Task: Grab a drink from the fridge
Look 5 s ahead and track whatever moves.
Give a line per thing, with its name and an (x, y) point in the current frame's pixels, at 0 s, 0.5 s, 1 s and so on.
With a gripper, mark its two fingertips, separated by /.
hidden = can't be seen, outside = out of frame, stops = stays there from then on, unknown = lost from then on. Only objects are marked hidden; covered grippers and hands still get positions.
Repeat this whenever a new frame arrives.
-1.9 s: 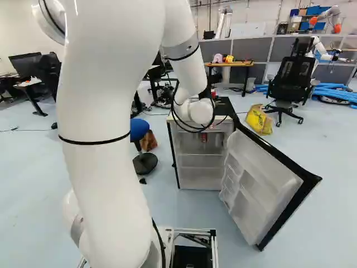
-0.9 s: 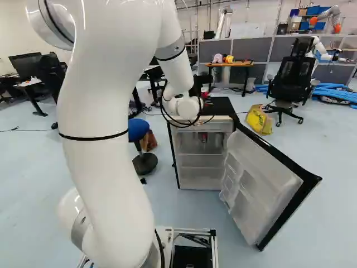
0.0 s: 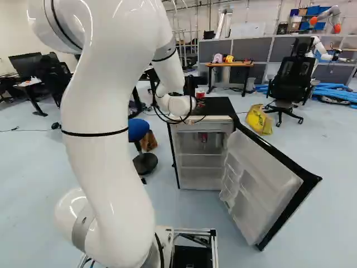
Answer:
gripper: (195, 100)/(205, 102) (195, 103)/(204, 104) (195, 104)/(204, 105) (194, 104)/(205, 106) (192, 105)/(207, 107) (189, 105)/(211, 108) (190, 103)/(216, 106) (199, 101)/(225, 105) (208, 99)/(234, 104) (218, 99)/(244, 106) (229, 100)/(255, 107)

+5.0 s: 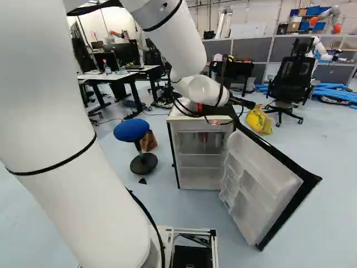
gripper: (229, 100)/(255, 107) (240, 104)/(266, 112) (249, 109)/(276, 119) (256, 114)/(282, 126) (261, 113)/(287, 124) (260, 114)/(287, 127) (261, 119)/(287, 134) (264, 123)/(293, 139) (266, 130)/(296, 146) (267, 137)/(296, 154) (268, 142)/(295, 160)

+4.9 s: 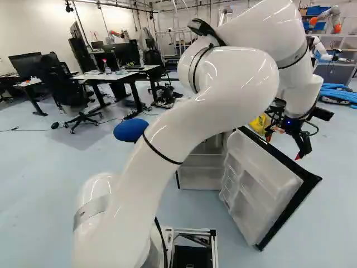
black mini fridge door with white lining: (263, 185) (263, 185) (263, 185) (259, 186) (254, 187) (250, 188) (245, 189) (242, 189) (238, 188) (229, 187) (222, 186)
gripper: (268, 142)/(296, 160) (267, 143)/(295, 162) (264, 143)/(292, 163) (262, 147)/(290, 168) (261, 151)/(289, 173) (259, 155)/(288, 178) (260, 160)/(291, 181) (261, 165)/(295, 183) (259, 168)/(296, 184) (254, 171)/(293, 182) (247, 172)/(286, 179)

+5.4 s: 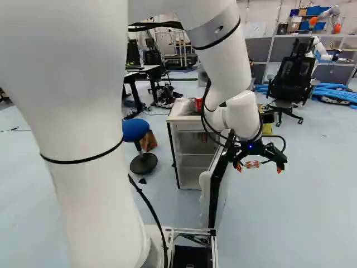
black mini fridge door with white lining: (217, 184) (212, 182) (209, 181) (207, 178) (205, 174) (203, 171) (202, 167) (201, 164) (201, 162) (201, 160) (201, 159)
gripper: (241, 172)/(279, 174) (233, 170)/(267, 165) (223, 166)/(254, 158) (215, 163)/(244, 152) (208, 159)/(235, 148) (201, 156)/(226, 145) (194, 152)/(219, 143) (188, 148)/(213, 141) (183, 145)/(207, 140) (180, 142)/(204, 139) (179, 140)/(203, 139)

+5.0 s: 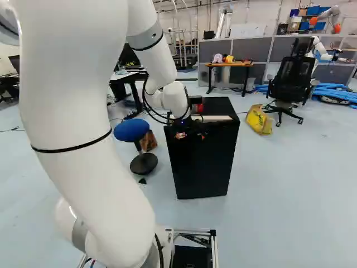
gripper: (179, 140)/(203, 139) (178, 138)/(202, 138) (178, 138)/(202, 138) (179, 136)/(202, 137) (179, 134)/(202, 135) (179, 133)/(202, 134) (179, 133)/(202, 133) (179, 132)/(202, 133) (178, 132)/(202, 134) (179, 123)/(205, 126) (181, 115)/(209, 119)

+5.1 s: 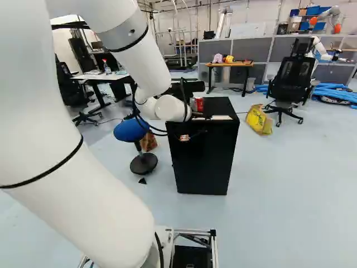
gripper: (181, 113)/(210, 118) (181, 108)/(208, 111) (180, 102)/(206, 104) (182, 98)/(207, 99) (187, 99)/(209, 100) (189, 101)/(210, 102) (190, 103)/(211, 103) (191, 104)/(211, 105) stops

